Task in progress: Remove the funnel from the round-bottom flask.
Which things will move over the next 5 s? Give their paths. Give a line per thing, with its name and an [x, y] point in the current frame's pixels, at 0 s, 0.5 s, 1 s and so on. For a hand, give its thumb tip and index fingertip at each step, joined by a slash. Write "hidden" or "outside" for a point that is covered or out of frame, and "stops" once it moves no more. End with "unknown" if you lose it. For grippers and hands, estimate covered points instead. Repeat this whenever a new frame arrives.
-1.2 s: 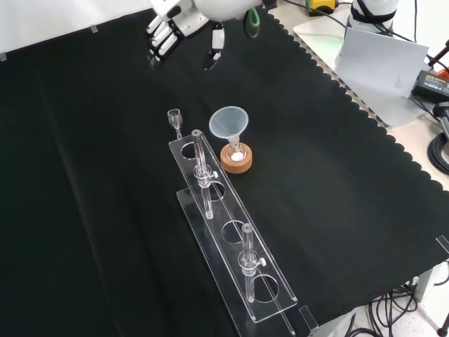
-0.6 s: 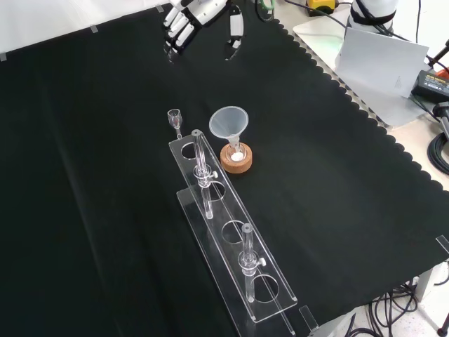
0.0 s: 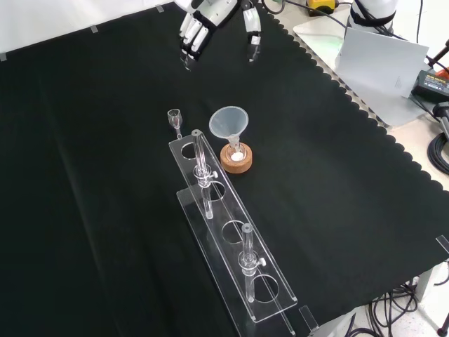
white five-fingered robot hand: [251, 61]/[189, 69] [272, 70]/[202, 84] [274, 85]/[205, 101] [269, 98]/[201, 115] [266, 108]/[198, 126] [267, 115]/[199, 132] [267, 119]/[200, 135] [267, 121]/[204, 137] [266, 125]/[208, 138] [261, 124]/[211, 136] [257, 123]/[213, 133]

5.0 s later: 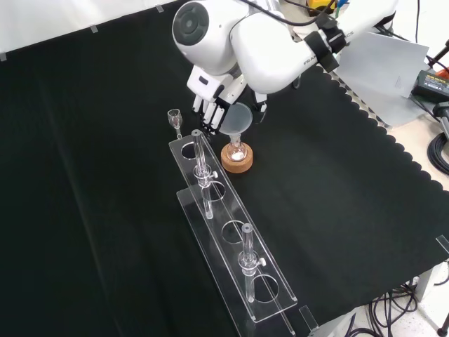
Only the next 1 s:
translucent plastic funnel: [234, 123] [232, 116] [227, 103]
white five-fingered robot hand: [257, 123]/[213, 133] [255, 117]/[209, 128] [252, 105]/[206, 116]

